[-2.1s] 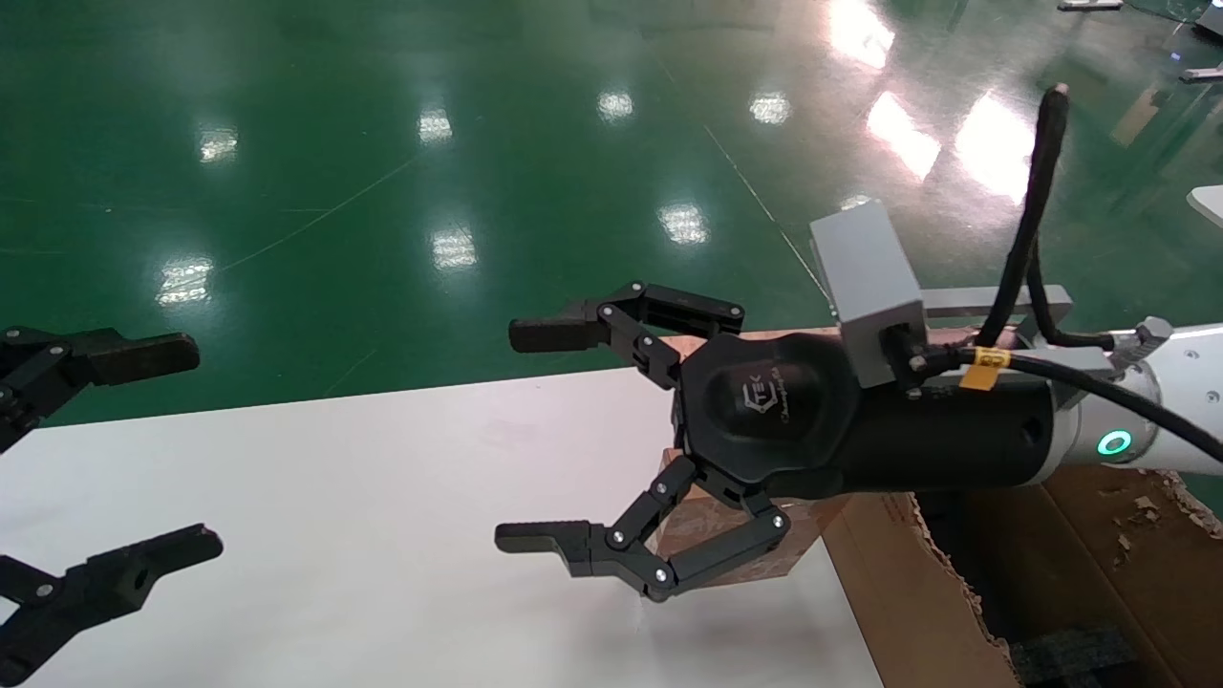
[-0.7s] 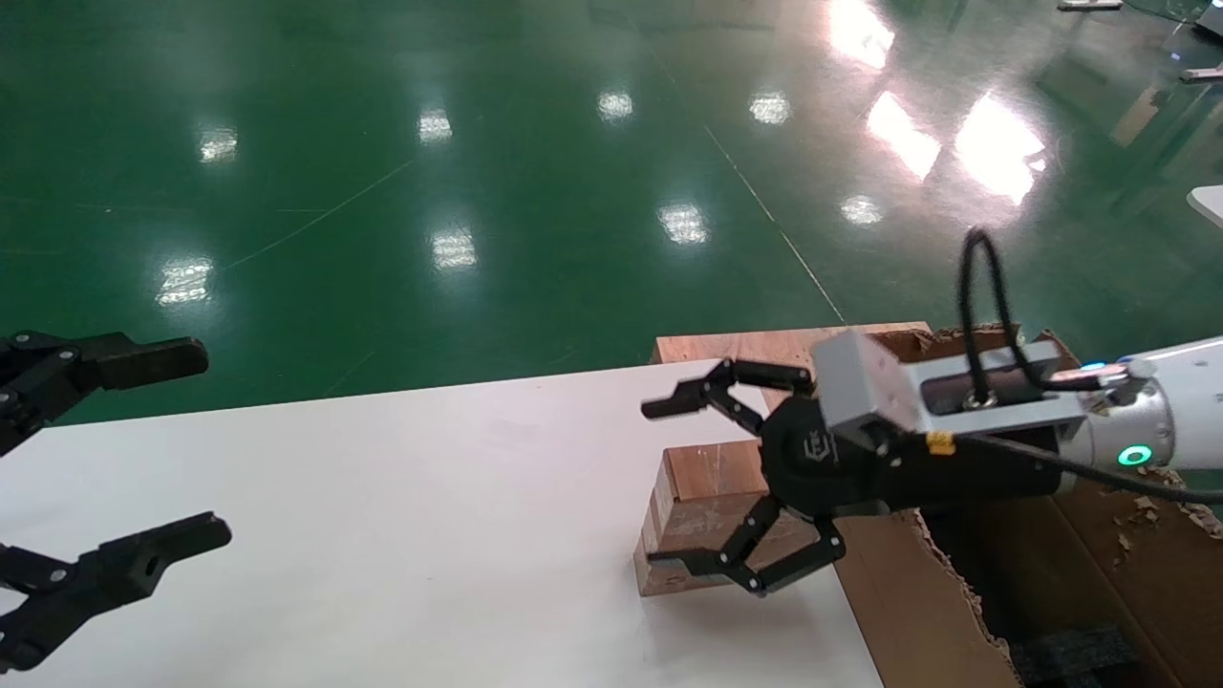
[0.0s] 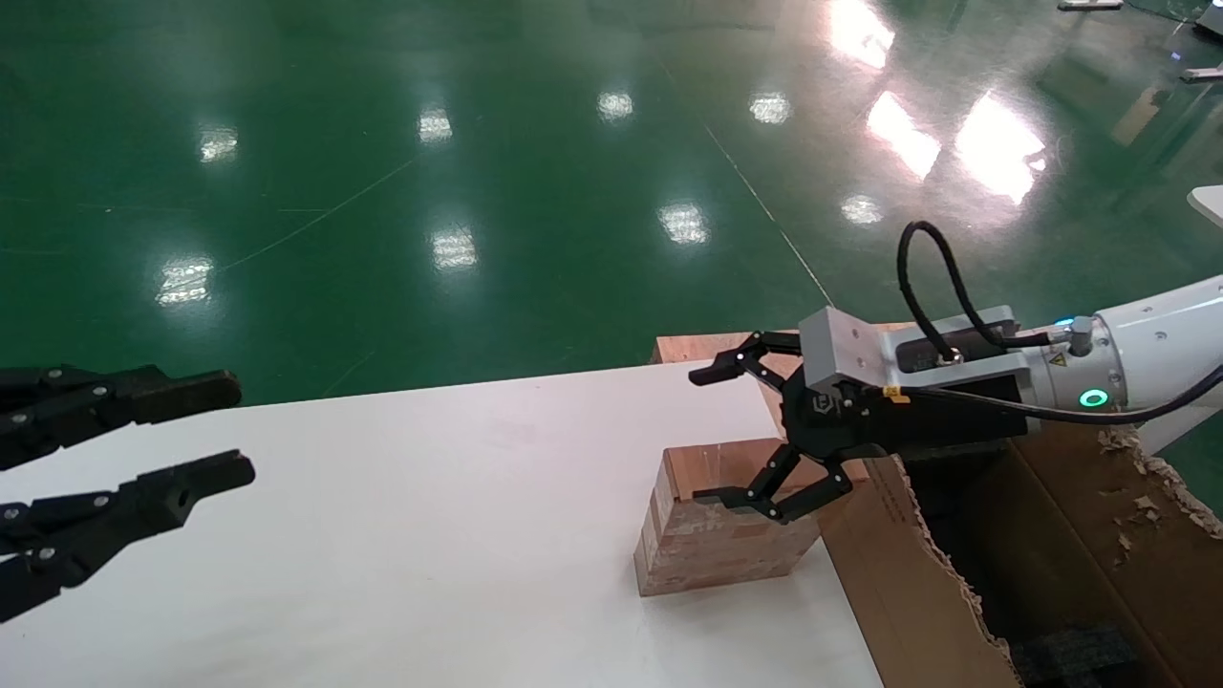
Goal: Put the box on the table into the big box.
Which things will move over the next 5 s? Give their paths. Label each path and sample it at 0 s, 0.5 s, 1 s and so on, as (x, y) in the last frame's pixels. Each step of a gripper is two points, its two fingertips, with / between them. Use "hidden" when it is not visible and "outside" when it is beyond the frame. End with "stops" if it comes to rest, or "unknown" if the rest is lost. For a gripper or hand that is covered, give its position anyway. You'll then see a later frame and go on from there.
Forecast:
small brown cardboard box: (728, 516) (728, 516) (728, 516) (728, 516) (728, 516) (727, 520) (725, 527) (723, 534) (854, 451) (1072, 308) (1139, 373)
left gripper: (239, 390)/(252, 468) (246, 413)/(250, 440) (245, 414)/(249, 440) (242, 403)/(250, 453) (240, 392)/(252, 467) (230, 381)/(245, 486) (215, 369)/(234, 510) (201, 356)/(222, 533) (195, 352)/(218, 543) stops
right gripper: (690, 376)/(694, 495) (723, 396)/(727, 511) (733, 409)/(737, 521) (734, 418)/(740, 529) (735, 426)/(742, 538) (736, 433)/(737, 536) (737, 438)/(726, 528) (737, 443)/(715, 519) (896, 362)/(866, 422) (1159, 224)/(1124, 266) (1218, 292)/(1191, 320)

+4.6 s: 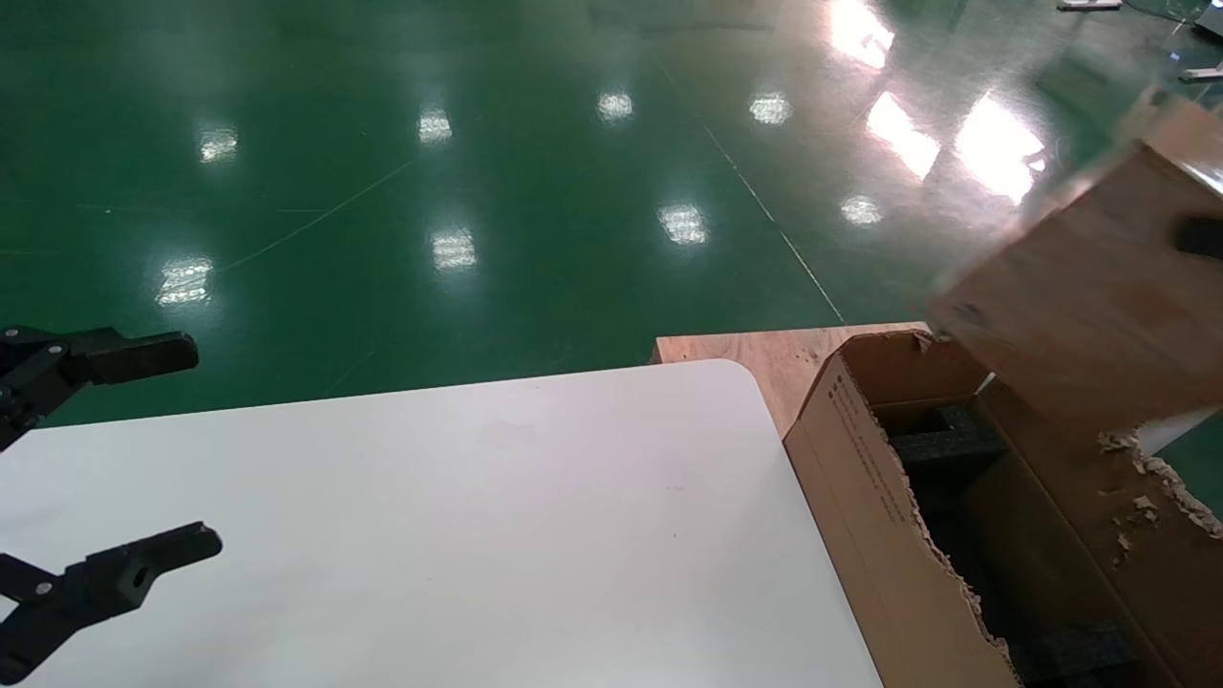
small brown cardboard box: (1116, 279) (1145, 397) (1157, 430) (1149, 460) (1134, 488) (1114, 497) (1104, 505) (1095, 526) (1081, 530) (1078, 531) (1019, 577)
right gripper: (1212, 197)/(1175, 235) (1219, 316)/(1194, 342) (1221, 349)/(1206, 371) (1221, 387)/(1199, 405) (1214, 420)/(1176, 435) (1196, 428)/(1143, 439) (1183, 437)/(1131, 449) (1174, 464)/(1124, 477) (1153, 469)/(1102, 480) (1149, 472)/(1097, 484) (1158, 482)/(1093, 495)

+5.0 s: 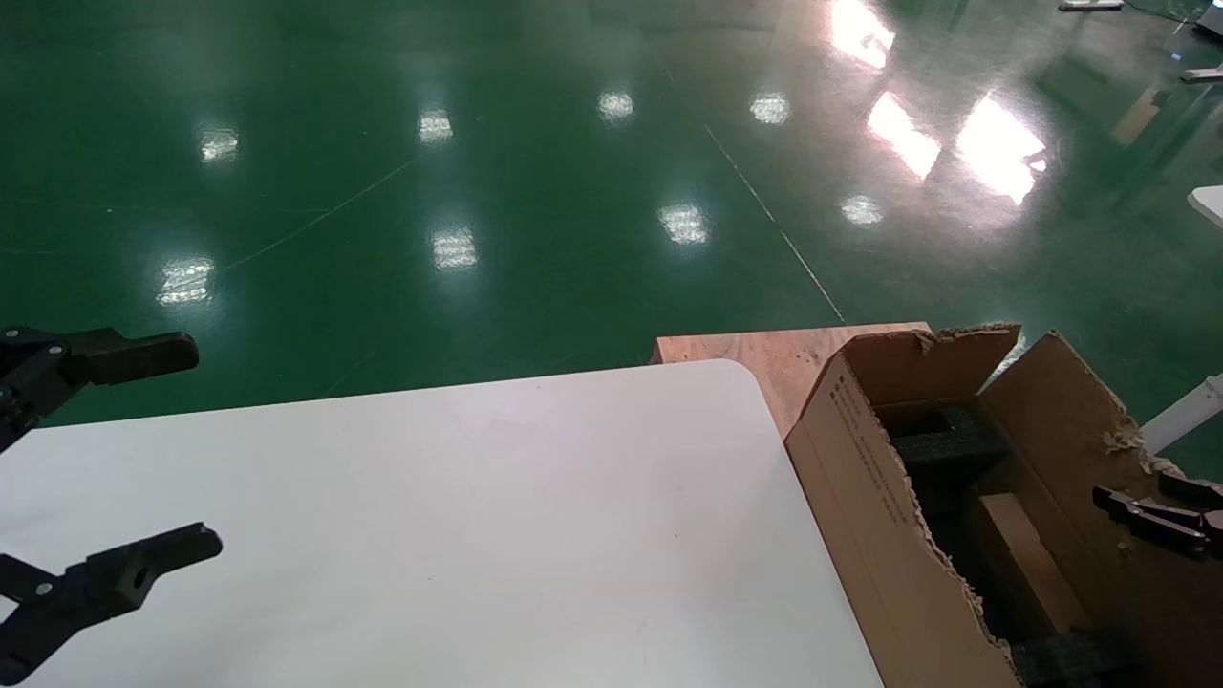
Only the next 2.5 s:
right gripper: (1158, 482)/(1093, 495) (1071, 396)/(1007, 434) (985, 311)/(921, 373) (898, 226)/(835, 312) (866, 212)/(805, 305) (738, 211)/(698, 328)

